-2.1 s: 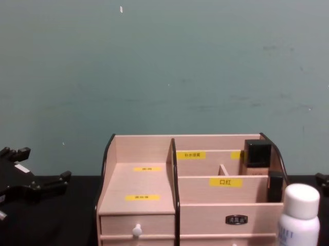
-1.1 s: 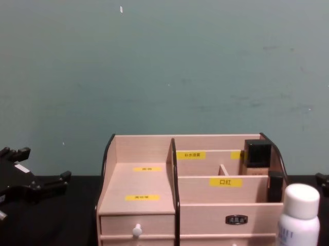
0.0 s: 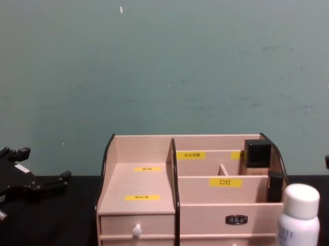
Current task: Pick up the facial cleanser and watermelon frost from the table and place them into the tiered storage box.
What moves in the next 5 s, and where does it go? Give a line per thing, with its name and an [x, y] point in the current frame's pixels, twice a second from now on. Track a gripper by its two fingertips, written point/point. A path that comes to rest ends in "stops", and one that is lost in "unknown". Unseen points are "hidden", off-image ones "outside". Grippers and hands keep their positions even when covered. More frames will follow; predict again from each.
robot's right gripper: outside outside outside outside [312, 235]/outside [296, 240]/[327, 210] outside/[313, 217] outside/[311, 221] outside/[304, 224] outside/[304, 224] [280, 245]/[298, 228]

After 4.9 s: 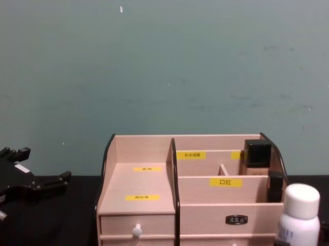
white spray bottle: [297, 244] [297, 243] [297, 243] [281, 223] [259, 181] [245, 134] [228, 107] [207, 107] [203, 111] [208, 112] [208, 120]
robot's right gripper: outside/[299, 228] [280, 245]/[298, 229] [280, 245]/[298, 229] [263, 228]/[280, 212] [240, 180]/[257, 165] [229, 127]/[247, 115] [209, 103]/[227, 94] [192, 106]/[210, 98] [188, 109]/[206, 102] [195, 110]/[213, 103] [194, 119]/[212, 112]

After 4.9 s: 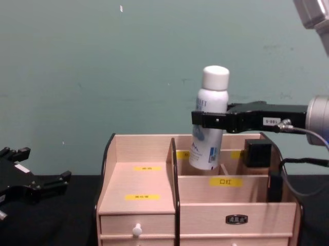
white spray bottle: [209, 118] [203, 127] [202, 125] [204, 117] [203, 120] [202, 123] [203, 130] [204, 141] [201, 149] [198, 155] [197, 158]
robot's right gripper: [196, 116]/[213, 109] [190, 125]/[206, 118] [189, 123]/[206, 116] [192, 113]/[209, 107] [189, 118]/[206, 112] [188, 121]/[205, 115] [190, 127]/[206, 121] [190, 140]/[207, 133] [190, 149]/[206, 142] [190, 149]/[206, 142] [189, 137]/[216, 126]

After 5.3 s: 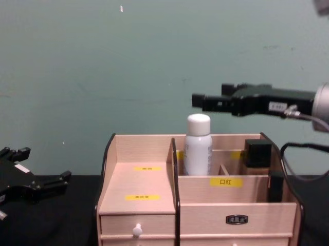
robot's right gripper: [195, 101]/[224, 90] [207, 114]/[236, 97] [228, 204]/[254, 170] outside/[268, 225] outside outside outside outside outside outside outside

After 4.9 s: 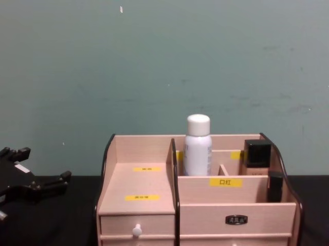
frosted cream jar with blue lid: hidden hidden hidden hidden [246, 245] [224, 225] [190, 191] [170, 175] [157, 169] [147, 166] [145, 172]
robot's right gripper: outside outside outside outside outside [206, 235]/[228, 213] [168, 179]/[193, 165] [148, 160]/[174, 151] [137, 153]/[163, 145] [127, 160]/[153, 151] [126, 166]/[151, 157]

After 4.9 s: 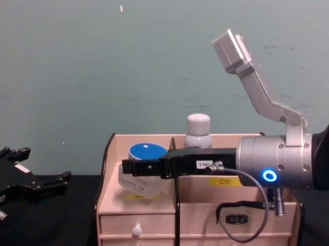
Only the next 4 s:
frosted cream jar with blue lid: [145, 172] [145, 175] [144, 179] stops
robot's right gripper: [126, 165]/[152, 156] [126, 169]/[152, 160] [124, 174]/[150, 165] [123, 176]/[151, 165] [130, 142]/[161, 131] [142, 117]/[174, 105] [217, 135]/[245, 122] [244, 159]/[274, 143] [249, 170]/[280, 154]

